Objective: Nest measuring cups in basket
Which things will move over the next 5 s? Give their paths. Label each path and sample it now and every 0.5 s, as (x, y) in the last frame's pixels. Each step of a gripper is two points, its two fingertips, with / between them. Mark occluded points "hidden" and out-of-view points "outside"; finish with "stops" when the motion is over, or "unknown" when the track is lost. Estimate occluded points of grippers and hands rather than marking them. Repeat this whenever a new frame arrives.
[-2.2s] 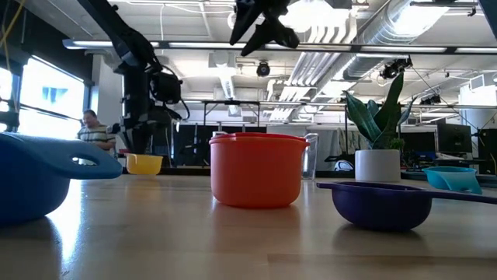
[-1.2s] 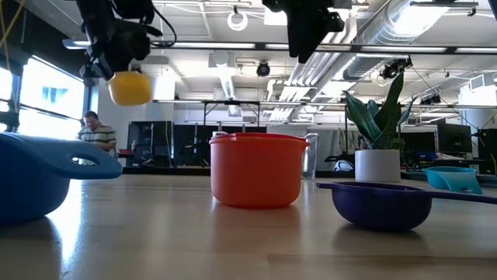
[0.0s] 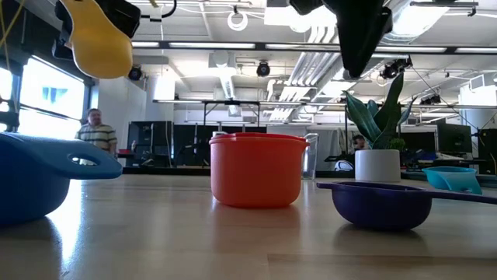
yellow measuring cup: (99, 43) (99, 46) (93, 47) (93, 47) (93, 47) (100, 53) (110, 81) (121, 120) (135, 147) (135, 168) (137, 171)
red measuring cup: (257, 170) (257, 170) (257, 170) (252, 169) (241, 169) (226, 168) (222, 168) stops
robot's left gripper: (100, 67)/(100, 67) (102, 69)/(102, 69) (102, 69)/(102, 69) (102, 70)/(102, 70) (102, 70)/(102, 70) (105, 71)/(105, 71) (114, 84)/(114, 84) (114, 120)/(114, 120) (122, 148)/(122, 148) (114, 161)/(117, 161) (118, 160)/(125, 159)
robot's right gripper: (349, 72)/(354, 79) (333, 85)/(351, 94) (313, 103)/(340, 120) (291, 155)/(315, 169) (250, 159)/(274, 172) (215, 143)/(237, 158) (171, 65)/(193, 86) (224, 26)/(238, 36) (242, 20)/(252, 27) (249, 32)/(257, 37) (249, 32)/(257, 38)

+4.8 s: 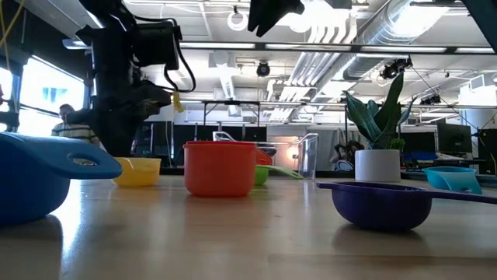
yellow measuring cup: (137, 171) (137, 171) (137, 172) (137, 172) (137, 172) (137, 172) (137, 172) (137, 172) (139, 169) (141, 163) (141, 149)
robot's left gripper: (119, 160)/(124, 159) (115, 159)/(123, 156) (114, 134)/(120, 130) (121, 88)/(124, 81) (119, 59)/(121, 51) (118, 35)/(120, 26) (118, 34)/(120, 24) (117, 34)/(119, 25) (117, 35)/(119, 25) (114, 29)/(115, 19) (104, 12)/outside
robot's right gripper: (250, 32)/(257, 37) (249, 32)/(257, 38) (244, 32)/(254, 38) (214, 31)/(226, 40) (185, 75)/(201, 84) (162, 114)/(180, 123) (147, 134)/(166, 142) (146, 155)/(166, 161) (149, 169)/(161, 173) (152, 171)/(153, 171) (156, 155)/(156, 155)

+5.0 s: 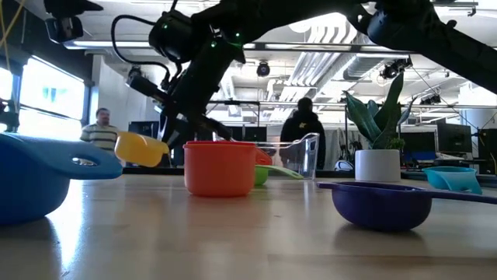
yellow measuring cup: (141, 149) (157, 105) (176, 96) (195, 88) (214, 79) (221, 119) (225, 132) (221, 151) (221, 157) stops
robot's left gripper: (104, 12)/outside outside (99, 8)/outside (107, 22)/(110, 12) (105, 30)/(108, 22) (101, 35)/(105, 26) stops
robot's right gripper: (156, 155)/(156, 155) (169, 113)/(169, 113) (193, 90)/(193, 90) (183, 75)/(183, 75) (189, 80)/(189, 80) (199, 122)/(198, 122) (201, 129)/(200, 129) (201, 129)/(196, 128) (202, 132)/(196, 131) (196, 108)/(195, 110) (193, 79)/(196, 84)

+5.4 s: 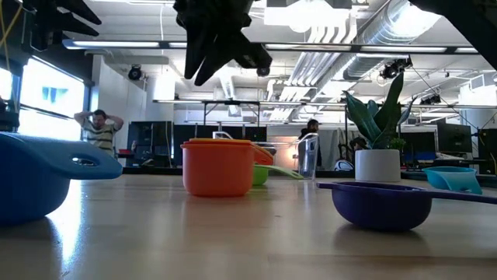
robot's left gripper: (100, 36)/(102, 27) (98, 38)/(100, 30) (98, 38)/(99, 30) (90, 45)/(92, 37) stops
robot's right gripper: (189, 80)/(197, 85) (197, 79)/(207, 84) (195, 108)/(205, 112) (170, 78)/(181, 85) (176, 68)/(187, 73) (184, 91)/(196, 96) (180, 92)/(197, 99) (183, 105)/(201, 113) (183, 115)/(201, 121) (190, 122)/(208, 128) (189, 125)/(206, 130)

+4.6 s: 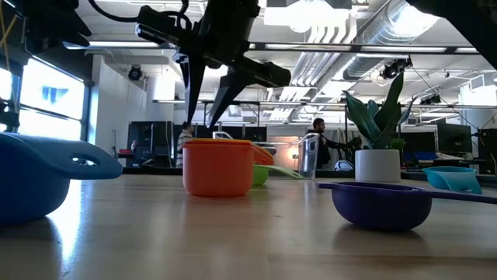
yellow measuring cup: (221, 158) (221, 158) (222, 155) (226, 155) (227, 154) (223, 149) (202, 123) (167, 112) (176, 144) (148, 171) (145, 173)
robot's right gripper: (190, 122)/(208, 128) (189, 133)/(207, 137) (187, 145)/(205, 149) (194, 147)/(199, 149) (195, 145)/(195, 145) (198, 131)/(198, 131) (187, 91)/(187, 91) (167, 81)/(167, 81) (167, 112)/(167, 112) (157, 133)/(157, 133) (111, 72)/(111, 72)

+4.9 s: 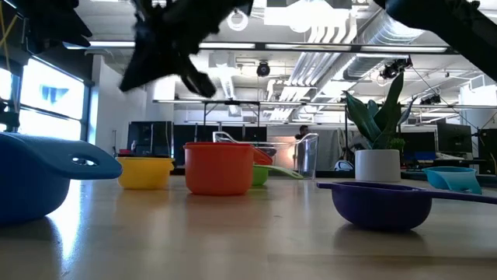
blue measuring cup: (35, 176) (35, 176) (35, 176) (35, 176) (53, 161) (90, 68) (211, 89) (234, 107) (222, 109) (220, 124) (221, 124)
robot's right gripper: (120, 88)/(120, 88) (71, 32)/(94, 57) (60, 80)/(92, 104) (52, 131)/(88, 150) (69, 155)/(72, 156) (126, 86)/(126, 86) (209, 90)/(209, 90) (220, 99)/(220, 99) (209, 107)/(209, 107) (209, 116)/(209, 116) (212, 117)/(212, 117)

